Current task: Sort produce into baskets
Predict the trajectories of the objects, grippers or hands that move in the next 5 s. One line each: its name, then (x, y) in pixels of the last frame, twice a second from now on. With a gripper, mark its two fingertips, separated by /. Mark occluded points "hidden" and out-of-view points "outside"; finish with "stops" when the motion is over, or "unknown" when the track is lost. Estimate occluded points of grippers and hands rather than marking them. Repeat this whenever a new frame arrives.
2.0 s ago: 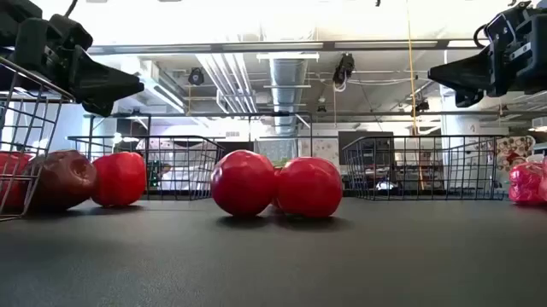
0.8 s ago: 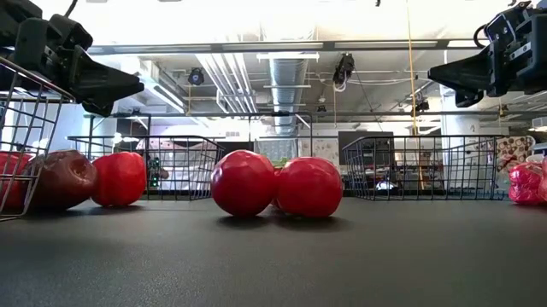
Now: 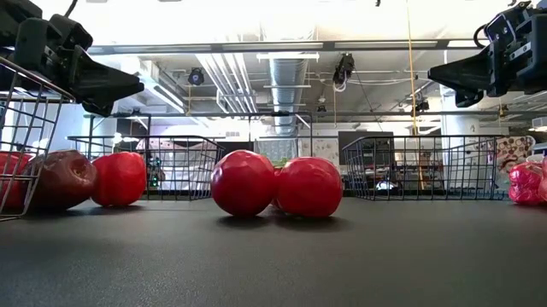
red-yellow apple: (545, 181) (545, 181) (545, 181) (545, 181) (545, 181) (545, 181) (545, 181) (545, 181) (545, 181) (494, 152) (416, 122)
right gripper: (428, 76)/(431, 70) (431, 47)/(432, 40) (431, 57)/(435, 50) (431, 77)/(436, 72) outside outside outside outside outside (495, 158)/(497, 150) (411, 130)/(422, 122)

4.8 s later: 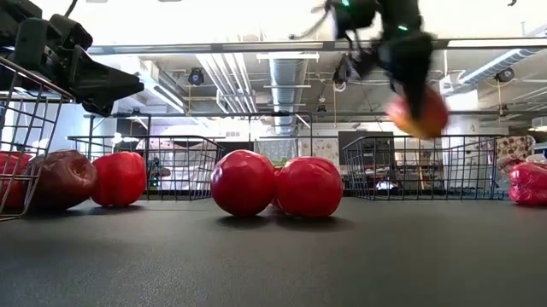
red-yellow apple: (418, 113) (414, 137) (413, 160) (424, 177) (422, 178) (419, 180) stops
right gripper: (416, 119)/(422, 113) (404, 146)/(421, 136) (396, 171)/(422, 159) (403, 188)/(434, 173) (401, 184)/(437, 170) (407, 165)/(438, 154) (413, 145)/(439, 138) (426, 114)/(452, 111) outside outside outside

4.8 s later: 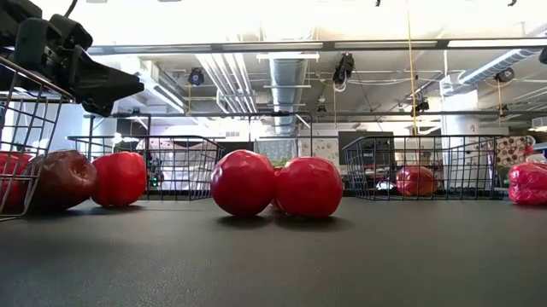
dark red apple: hidden hidden hidden hidden hidden (393, 115) (418, 132) (428, 153) (428, 171) (419, 171) (419, 178)
right gripper: outside outside outside outside outside (382, 125)/(409, 118) (405, 143)/(433, 134) (415, 164)/(444, 154) (412, 181)/(445, 171) (401, 180)/(434, 174) (393, 188)/(431, 181)

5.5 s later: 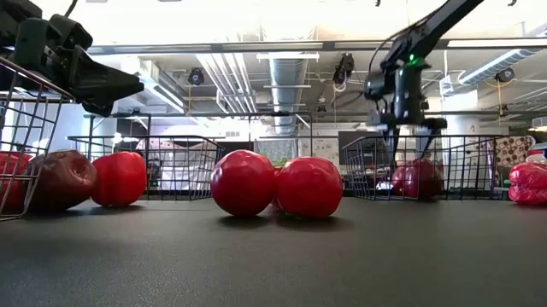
dark brownish-red apple: hidden hidden hidden hidden hidden hidden hidden hidden (544, 49) (470, 65) (422, 101)
right gripper: (392, 162)/(421, 159) (409, 96)/(432, 104) (538, 119)/(545, 115) outside outside outside outside outside outside (416, 90)/(430, 81) (414, 114)/(432, 104)

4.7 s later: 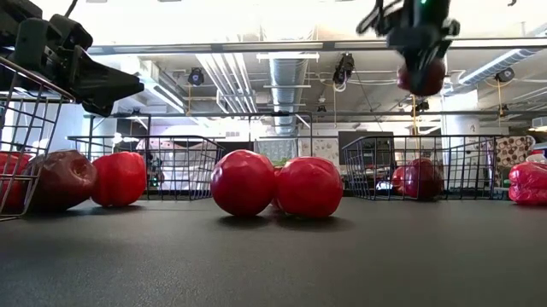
red-yellow apple: (409, 181) (409, 181) (403, 181) (395, 181) (391, 181) stops
dark brownish-red apple: (421, 76) (422, 119) (428, 152) (434, 172) (433, 180) stops
right gripper: (416, 90)/(430, 81) (413, 129)/(433, 119) (414, 161)/(440, 151) (412, 162)/(440, 156) (402, 127)/(426, 125) (458, 111)/(474, 104) (502, 105)/(513, 92) outside outside outside outside

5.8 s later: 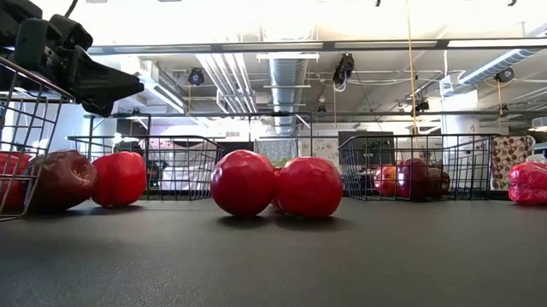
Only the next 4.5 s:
red apple: hidden (424, 60) (419, 94) (423, 137) (427, 160) (427, 173) (430, 179) stops
right gripper: outside (414, 80)/(436, 70) (409, 111)/(431, 101) (413, 149)/(435, 139) (408, 170)/(438, 159) (396, 179)/(435, 170) (392, 165)/(427, 158) (391, 130)/(411, 126) (360, 87)/(350, 78) (278, 68)/(268, 48)

